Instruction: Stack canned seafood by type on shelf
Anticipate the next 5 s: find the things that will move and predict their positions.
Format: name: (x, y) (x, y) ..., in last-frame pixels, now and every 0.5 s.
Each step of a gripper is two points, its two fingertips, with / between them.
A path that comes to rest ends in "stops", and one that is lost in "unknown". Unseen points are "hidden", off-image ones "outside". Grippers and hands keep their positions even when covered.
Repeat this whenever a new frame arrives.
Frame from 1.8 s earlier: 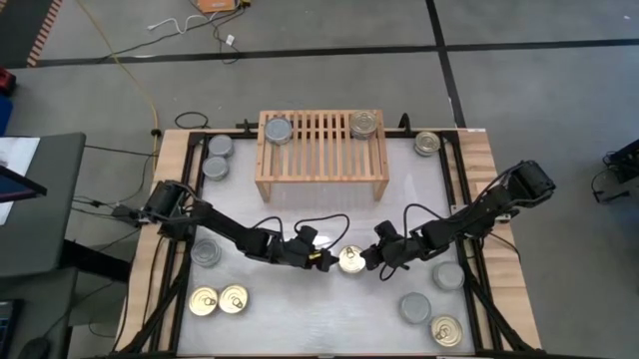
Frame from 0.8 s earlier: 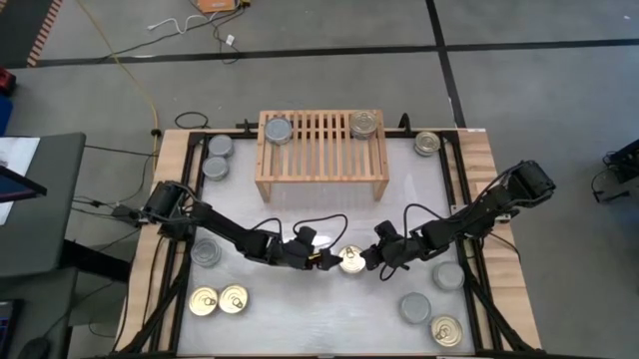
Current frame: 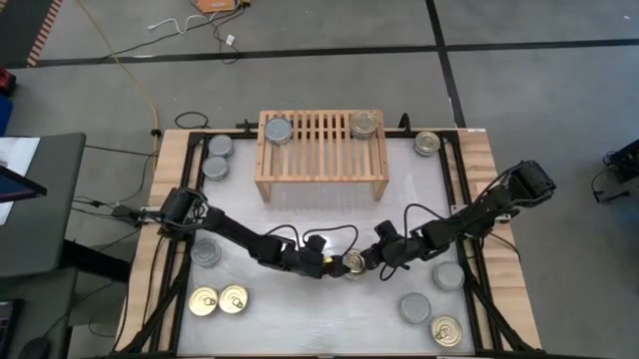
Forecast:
gold pull-tab can: (353, 263) (355, 263) (354, 259) (353, 254) (354, 252) (353, 250) (352, 250) (352, 253) (354, 251) (357, 254) (357, 255)
left gripper: (351, 269)/(346, 268) (362, 276)/(355, 273) (358, 272)/(351, 268) (353, 267)/(347, 263) (352, 266)/(346, 262) (352, 266)/(346, 261) (352, 266)/(346, 261) (353, 269)/(346, 262) (343, 265)/(342, 257) (334, 265)/(336, 257) (332, 267)/(335, 258)

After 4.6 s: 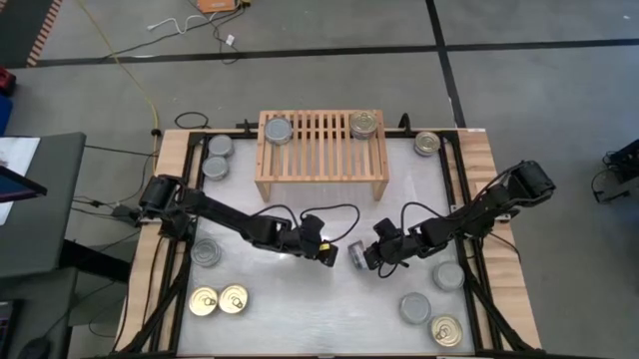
gold pull-tab can: (357, 255) (357, 255) (355, 254) (353, 252) (351, 250) (332, 263) (332, 263) (332, 263) (332, 263) (328, 265) (326, 267)
left gripper: (332, 265)/(334, 257) (332, 267)/(335, 258) (328, 267)/(331, 258) (324, 266)/(327, 257) (321, 265)/(323, 256) (297, 274)/(302, 263) (303, 268)/(298, 266) (306, 266)/(302, 265) (308, 264)/(304, 264) stops
right gripper: (363, 252)/(366, 257) (363, 252)/(366, 257) (360, 254)/(363, 259) (356, 256)/(359, 261) (352, 257)/(355, 262) (343, 251)/(346, 257) (343, 265)/(346, 270) (342, 262)/(344, 267) (341, 259)/(343, 264) (337, 259)/(339, 264) (335, 260)/(337, 265)

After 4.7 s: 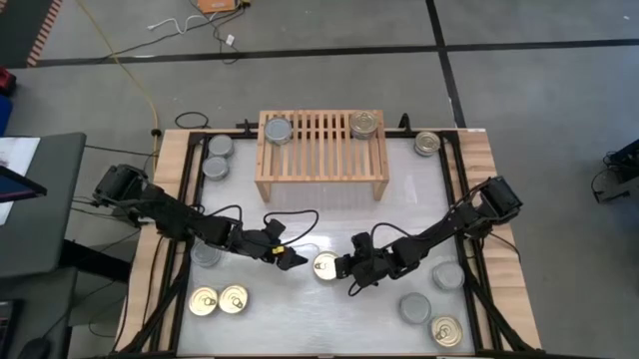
left gripper: (309, 260)/(305, 260) (313, 264)/(309, 264) (318, 267)/(313, 267) (321, 269)/(316, 269) (321, 270)/(316, 270) (321, 270)/(316, 270) (323, 273)/(318, 272) (328, 277)/(323, 275) stops

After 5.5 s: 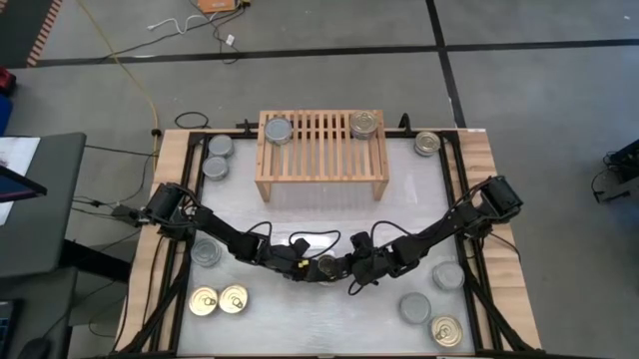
gold pull-tab can: (326, 268) (326, 268) (327, 268) (329, 269) (332, 266) (356, 233) (390, 178) (369, 117) (367, 112) stops
left gripper: (332, 278)/(326, 276) (332, 278)/(326, 276) (332, 274)/(326, 275) (332, 271)/(326, 273) (335, 267)/(329, 270) (357, 235)/(351, 238) (391, 179)/(384, 183) (371, 117)/(364, 122) (369, 110)/(363, 116) stops
right gripper: (334, 261)/(336, 266) (334, 261)/(336, 266) (353, 262)/(356, 268) (369, 263)/(373, 269) (382, 257)/(386, 263) (392, 259)/(396, 265) (390, 258)/(394, 264) (384, 244)/(387, 250) (380, 234)/(383, 240) stops

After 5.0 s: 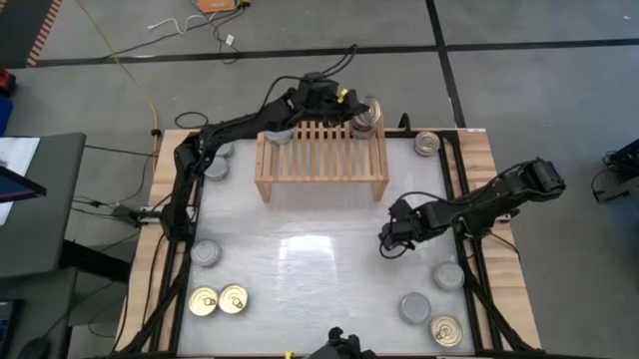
left gripper: (370, 108)/(363, 114) (370, 110)/(363, 116) (372, 111)/(364, 117) (372, 118)/(364, 120) (373, 122)/(363, 124) (374, 125)/(362, 128) (374, 123)/(363, 128) (373, 124)/(362, 130) (372, 125)/(360, 132) (371, 133)/(354, 138) (361, 167)/(347, 179)
right gripper: (378, 235)/(381, 241) (378, 235)/(381, 241) (378, 235)/(381, 241) (379, 237)/(382, 243) (379, 238)/(382, 244) (379, 238)/(382, 244) (379, 238)/(382, 244) (379, 238)/(382, 244) (379, 238)/(382, 244) (379, 240)/(383, 246) (383, 249)/(387, 255)

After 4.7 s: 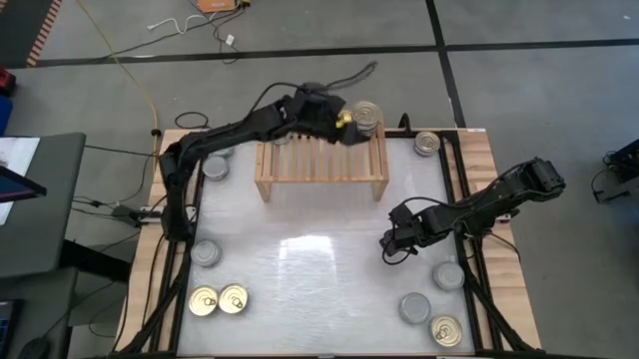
silver can: (414, 308) (414, 308) (414, 308) (414, 308) (414, 308) hidden hidden (350, 274) stops
left gripper: (370, 138)/(349, 143) (355, 186)/(345, 203) (346, 243)/(336, 258) (316, 268)/(296, 284) (297, 282)/(268, 299) (296, 286)/(264, 304) (297, 285)/(265, 303) (299, 279)/(269, 297) (315, 281)/(285, 302) (345, 288)/(316, 311) (352, 288)/(325, 311)
right gripper: (379, 241)/(383, 247) (385, 254)/(389, 260) (391, 268)/(396, 275) (383, 282)/(389, 291) (388, 298)/(395, 310) (379, 302)/(386, 315) (350, 296)/(357, 309) (349, 284)/(356, 297) (387, 286)/(393, 300) (395, 277)/(414, 297) (379, 269)/(403, 286)

